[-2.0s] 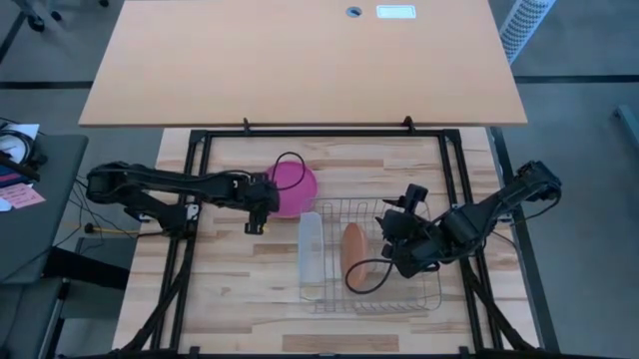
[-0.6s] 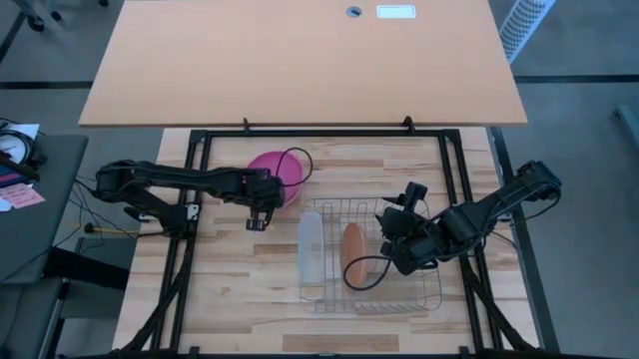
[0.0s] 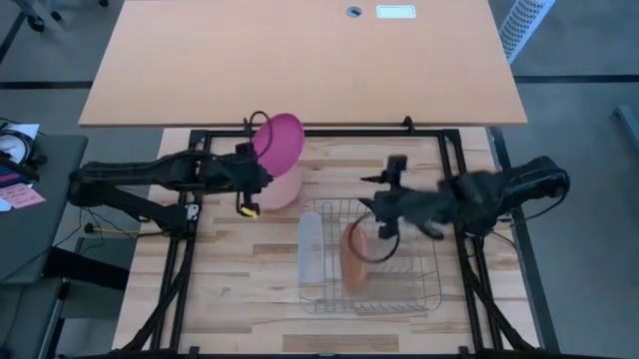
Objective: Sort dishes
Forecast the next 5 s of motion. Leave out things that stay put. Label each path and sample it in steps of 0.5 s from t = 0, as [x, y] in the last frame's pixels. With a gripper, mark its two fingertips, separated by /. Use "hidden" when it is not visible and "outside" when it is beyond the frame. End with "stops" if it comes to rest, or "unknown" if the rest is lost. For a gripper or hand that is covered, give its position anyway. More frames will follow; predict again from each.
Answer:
magenta plate: [278, 146] [303, 183] [311, 196] [320, 208] [328, 217] [332, 214] [348, 222] [377, 235] [408, 254] [413, 258] [405, 253]
robot's left gripper: [276, 179]/[276, 180] [285, 222]/[285, 222] [290, 233]/[290, 234] [301, 241]/[301, 242] [305, 238]/[304, 240] [304, 226]/[300, 239] [297, 209]/[294, 228] [295, 201]/[294, 220] [295, 206]/[294, 224] [307, 216]/[308, 234] [312, 215]/[314, 232]
robot's right gripper: [355, 195]/[355, 175] [338, 210]/[330, 188] [328, 226]/[320, 204] [348, 229]/[339, 211] [352, 230]/[350, 227] [357, 230]/[355, 227] [380, 239]/[378, 236] [415, 253]/[413, 252] [456, 267]/[455, 266] [437, 267]/[435, 266] [429, 257]/[428, 257]

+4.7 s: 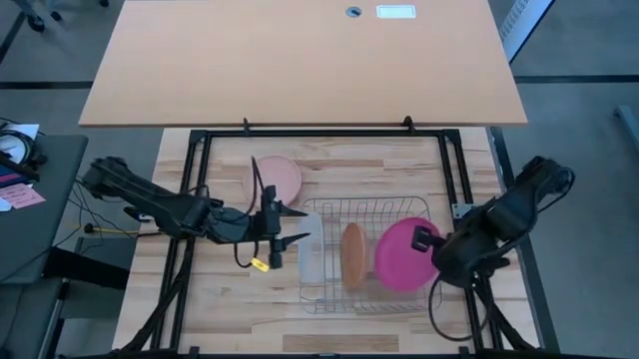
magenta plate: [408, 254] [403, 252] [398, 249] [393, 246] [392, 249] [392, 255] [393, 253] [400, 244] [412, 237] stops
robot's left gripper: [310, 215]/[312, 233] [312, 214]/[314, 232] [311, 215]/[313, 232] [312, 215]/[313, 232] [311, 215]/[313, 232] [310, 215]/[312, 232] [310, 215]/[312, 232] [311, 215]/[313, 232] [357, 236]/[357, 254] [387, 263]/[380, 281] [392, 261]/[388, 272]
robot's right gripper: [435, 263]/[434, 263] [422, 254]/[420, 253] [416, 255]/[415, 255] [415, 254]/[414, 254] [414, 260]/[412, 259] [415, 261]/[413, 260] [417, 263]/[416, 263] [425, 253]/[424, 252] [442, 247]/[441, 246] stops

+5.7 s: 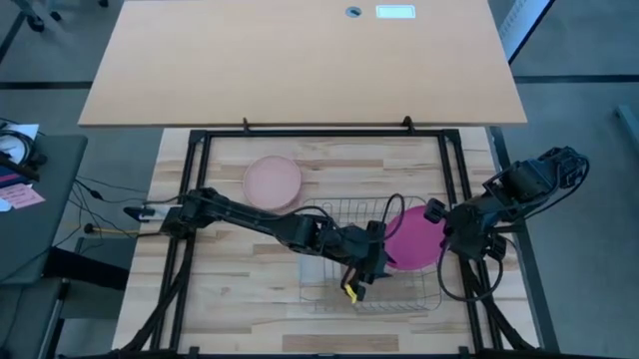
magenta plate: [415, 237] [414, 237] [414, 237] [412, 244] [411, 246] [414, 244] [410, 240] [404, 236] [388, 179] [370, 109] [370, 148]
robot's left gripper: [396, 265]/[393, 274] [395, 270]/[395, 270] [394, 266]/[394, 266] [383, 271]/[383, 271] [384, 271]/[384, 271] [387, 265]/[386, 266] [389, 263]/[381, 283] [356, 209]/[359, 231] [324, 195]/[334, 212] [302, 194]/[315, 209] [286, 196]/[299, 212]
robot's right gripper: [443, 248]/[442, 247] [443, 248]/[440, 246] [447, 261]/[436, 253] [449, 259]/[442, 254] [446, 260]/[443, 257] [448, 259]/[447, 259] [451, 260]/[450, 260] [437, 245]/[436, 245] [415, 188]/[415, 188] [390, 132]/[390, 132] [397, 190]/[397, 190]

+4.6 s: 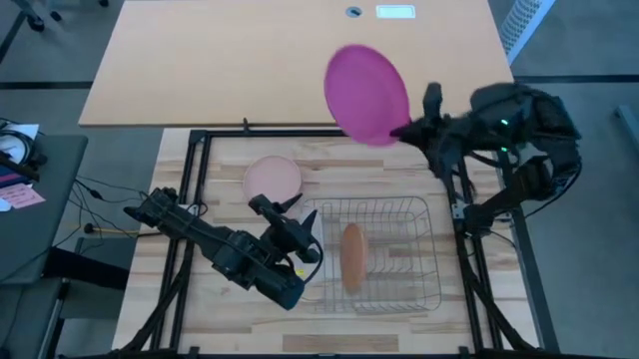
magenta plate: [366, 95] [370, 162] [373, 175] [374, 200] [364, 193] [354, 185] stops
robot's left gripper: [299, 193]/[312, 209] [285, 196]/[298, 212] [301, 195]/[306, 212] [323, 168]/[326, 187] [329, 157]/[332, 174] [324, 146]/[332, 163] [328, 148]/[332, 155] [330, 152]/[330, 152] [330, 151]/[336, 165] [333, 154]/[333, 155] [333, 155]/[333, 155]
robot's right gripper: [389, 132]/[389, 132] [398, 199]/[398, 199] [395, 213]/[395, 213] [401, 231]/[401, 231] [389, 208]/[389, 208] [379, 207]/[379, 207] stops

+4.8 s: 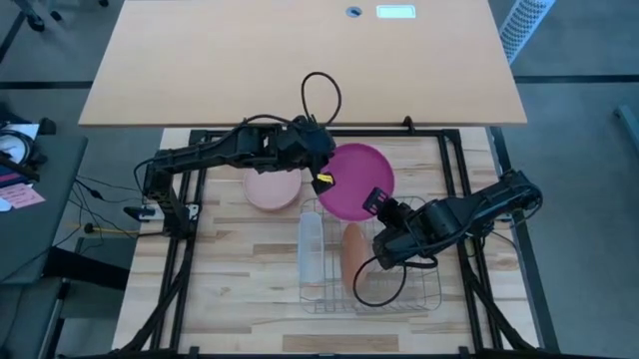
magenta plate: [355, 182] [350, 187] [345, 192] [351, 190] [362, 195] [358, 203] [374, 219] [382, 221] [384, 226] [386, 216] [387, 220]
robot's left gripper: [333, 154]/[333, 155] [332, 156]/[332, 156] [333, 158]/[333, 158] [345, 162]/[345, 162] [339, 156]/[339, 156] [338, 162]/[338, 162] [359, 183]/[359, 183] [362, 195]/[362, 195] [355, 192]/[355, 192] stops
robot's right gripper: [378, 204]/[377, 203] [380, 214]/[376, 203] [381, 225]/[386, 205] [412, 242]/[421, 221] [414, 201]/[426, 181] [445, 189]/[450, 169] [434, 227]/[437, 208] [414, 239]/[424, 213] [409, 256]/[419, 230] [399, 247]/[412, 222] [405, 235]/[413, 221]

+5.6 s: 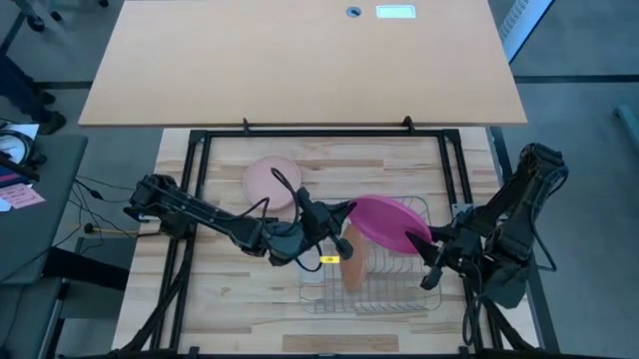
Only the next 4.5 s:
magenta plate: [389, 224] [388, 224] [386, 227] [395, 243] [409, 260] [406, 257] [404, 247] [401, 238] stops
robot's left gripper: [354, 198]/[354, 198] [353, 195]/[353, 195] [352, 200]/[353, 201] [338, 214]/[347, 228] [298, 211]/[309, 226] [304, 231]/[312, 246] [294, 234]/[302, 248] stops
robot's right gripper: [412, 236]/[416, 228] [410, 245]/[417, 229] [414, 241]/[418, 233] [426, 240]/[428, 233] [431, 220]/[431, 218] [409, 211]/[409, 210] [408, 192]/[408, 191] [409, 199]/[409, 199] [415, 194]/[415, 194] [414, 207]/[414, 206]

